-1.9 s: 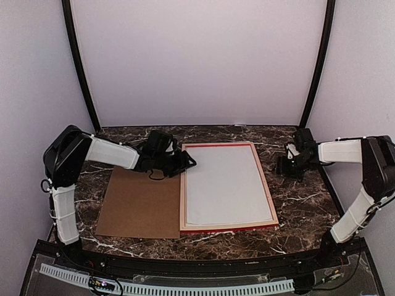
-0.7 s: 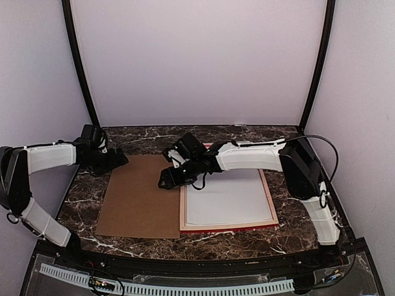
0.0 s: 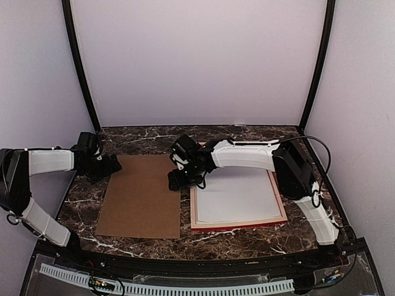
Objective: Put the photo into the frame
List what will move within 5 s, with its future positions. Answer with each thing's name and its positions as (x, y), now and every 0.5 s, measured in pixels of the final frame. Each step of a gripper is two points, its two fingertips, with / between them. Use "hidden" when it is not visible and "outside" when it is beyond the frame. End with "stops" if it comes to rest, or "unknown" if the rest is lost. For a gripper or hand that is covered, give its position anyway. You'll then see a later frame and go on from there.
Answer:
brown backing board: (144, 194) (144, 194) (147, 193) (153, 191) (154, 186) (154, 181) (152, 177) (151, 177) (149, 179) (147, 179) (140, 179)
red-edged wooden picture frame: (232, 181) (239, 180) (239, 180) (242, 179) stops
white photo sheet: (233, 181) (239, 180) (240, 180) (242, 179) stops
robot's left gripper: (103, 178)/(121, 167) (104, 188)/(122, 178) (110, 188)/(125, 178) (116, 185)/(127, 176) (117, 172)/(127, 164) (120, 159)/(127, 151) (120, 153)/(124, 148) (123, 152)/(127, 147) (122, 154)/(125, 151) (123, 155)/(123, 154) (117, 150)/(117, 150)
robot's right gripper: (171, 188)/(186, 184) (174, 187)/(189, 184) (170, 186)/(185, 184) (177, 182)/(191, 182) (179, 182)/(194, 181) (180, 181)/(194, 181) (178, 182)/(191, 182) (178, 183)/(190, 183) (176, 186)/(186, 186) (177, 187)/(187, 187) (181, 183)/(192, 183)

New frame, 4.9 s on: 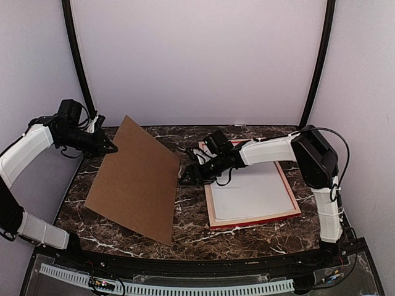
brown backing board: (140, 179) (142, 179) (150, 178) (166, 179) (180, 178) (197, 180) (208, 188) (208, 191) stops
robot's left gripper: (117, 150)/(118, 150) (119, 146)/(123, 141) (131, 142)/(134, 137) (152, 139)/(156, 132) (177, 142)/(181, 135) (197, 145)/(201, 140) (196, 145)/(202, 141) (185, 157)/(193, 155) (160, 189)/(170, 185) (162, 198)/(172, 193) (167, 203)/(177, 198)
robot's right gripper: (180, 184)/(192, 184) (183, 184)/(194, 184) (186, 176)/(198, 178) (187, 137)/(199, 142) (190, 132)/(202, 140) (200, 124)/(212, 134) (219, 141)/(225, 144) (227, 155)/(227, 156) (233, 153)/(233, 153) (234, 155)/(234, 155) (234, 157)/(235, 159)

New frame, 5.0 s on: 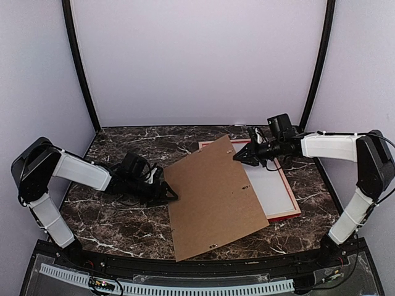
brown backing board: (209, 194) (210, 194) (214, 192) (233, 177) (262, 144) (272, 131) (271, 132) (271, 135) (270, 138) (265, 143) (250, 153)
red-edged wooden picture frame: (244, 179) (244, 179) (244, 179) (244, 179) (244, 179) (244, 179) (244, 179) (244, 179) (234, 180) (214, 186) (211, 191)
white photo sheet: (245, 179) (245, 179) (245, 179) (245, 179) (245, 179) (245, 179) (245, 179) (245, 179) (234, 180) (214, 186) (211, 191)
robot's left gripper: (167, 203)/(177, 198) (169, 202)/(180, 196) (171, 201)/(181, 196) (168, 186)/(181, 182) (182, 171)/(197, 170) (193, 176)/(208, 177) (197, 178)/(210, 180) (198, 178)/(208, 179) (189, 177)/(197, 177) (170, 182)/(175, 182) (164, 195)/(169, 194)
robot's right gripper: (234, 158)/(235, 160) (233, 165)/(236, 167) (232, 168)/(233, 168) (252, 150)/(252, 151) (296, 119)/(296, 119) (303, 113)/(303, 113) (303, 113)/(303, 114) (302, 116)/(302, 117) (302, 118)/(302, 118) (295, 123)/(295, 124) (283, 131)/(284, 132)

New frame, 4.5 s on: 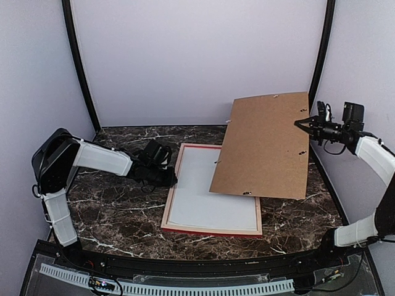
brown backing board: (265, 143) (249, 153) (234, 164) (224, 170) (221, 171) (221, 172) (221, 173) (220, 174) (220, 173) (221, 170) (222, 166)
red-edged wooden picture frame: (214, 186) (211, 191) (209, 196) stops
white photo sheet: (214, 186) (211, 191) (209, 196) stops
robot's left gripper: (170, 182)/(175, 182) (164, 195)/(169, 194) (161, 174)/(174, 174) (169, 153)/(184, 154) (175, 152)/(190, 154) (177, 155)/(192, 157) (179, 159)/(192, 160) (178, 165)/(191, 166) (175, 161)/(188, 162) (174, 179)/(187, 182) (174, 190)/(188, 194)
robot's right gripper: (295, 123)/(295, 124) (283, 131)/(284, 132) (261, 141)/(262, 142) (250, 146)/(250, 147) (248, 145)/(249, 146) (248, 145)/(248, 146) (247, 147)/(247, 147) (247, 148)/(247, 148) (246, 147)/(246, 147) (248, 144)/(248, 144) (250, 141)/(250, 142)

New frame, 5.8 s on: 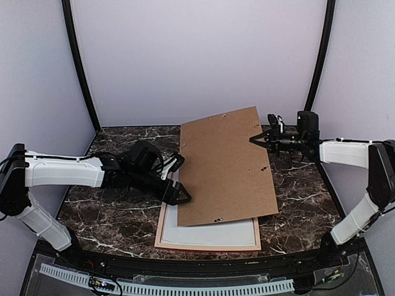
brown backing board: (223, 165) (225, 165) (226, 167) (222, 175) (216, 183) (214, 186) (212, 188) (211, 190) (210, 191) stops
robot's left gripper: (177, 194)/(191, 199) (180, 200)/(194, 207) (176, 196)/(191, 204) (162, 173)/(181, 178) (143, 162)/(165, 163) (142, 164)/(164, 165) (142, 165)/(164, 167) (143, 167)/(165, 169) (144, 171)/(166, 172) (152, 184)/(172, 185) (158, 191)/(177, 191)
robot's right gripper: (251, 140)/(251, 141) (253, 141)/(253, 142) (253, 144)/(254, 145) (251, 153)/(251, 154) (243, 164)/(243, 164) (240, 168)/(240, 168) (239, 169)/(239, 169) (238, 171)/(238, 171) (237, 172)/(237, 173) stops

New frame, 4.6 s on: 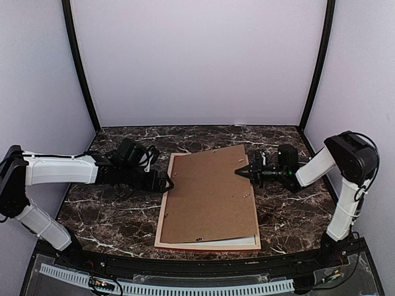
robot's left gripper: (154, 186)/(173, 186) (159, 192)/(177, 191) (159, 192)/(178, 191) (163, 190)/(181, 189) (193, 191)/(209, 195) (199, 197)/(214, 201) (198, 198)/(213, 203) (197, 199)/(212, 204) (197, 199)/(211, 204) (197, 199)/(211, 204) (182, 191)/(200, 197)
robot's right gripper: (236, 173)/(236, 173) (234, 173)/(235, 177) (230, 174)/(235, 181) (227, 177)/(236, 183) (227, 178)/(237, 184) (227, 178)/(237, 184) (228, 178)/(239, 183) (230, 179)/(242, 182) (231, 178)/(244, 181) (234, 176)/(247, 178) (242, 162)/(256, 163)

